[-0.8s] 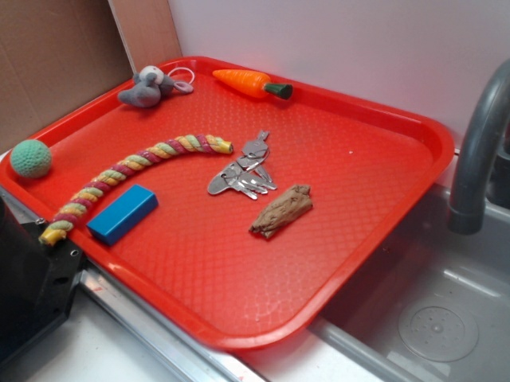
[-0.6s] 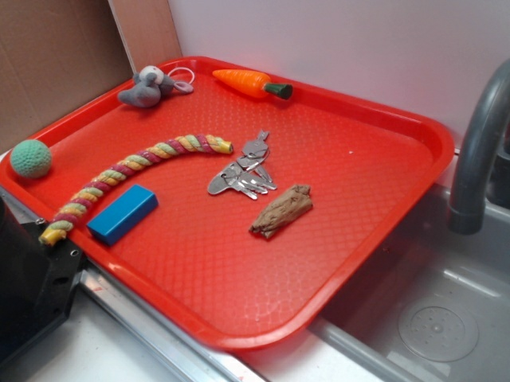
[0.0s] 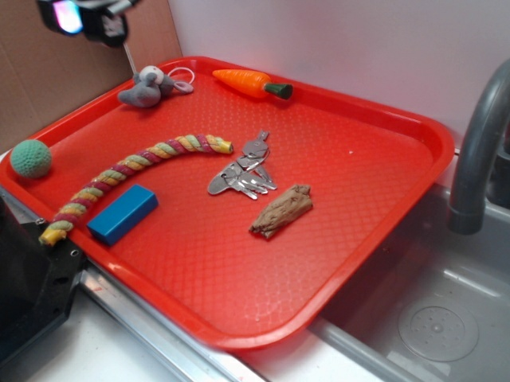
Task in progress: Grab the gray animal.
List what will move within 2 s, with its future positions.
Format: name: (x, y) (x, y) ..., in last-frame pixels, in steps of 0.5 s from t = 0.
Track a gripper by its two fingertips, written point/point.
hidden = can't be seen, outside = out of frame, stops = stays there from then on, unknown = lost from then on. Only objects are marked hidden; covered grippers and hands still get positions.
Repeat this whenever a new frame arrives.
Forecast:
robot's right gripper: (78, 31)/(113, 39) (143, 68)/(170, 88) (148, 75)/(174, 97) (147, 86)/(168, 103) (152, 89)/(165, 101)

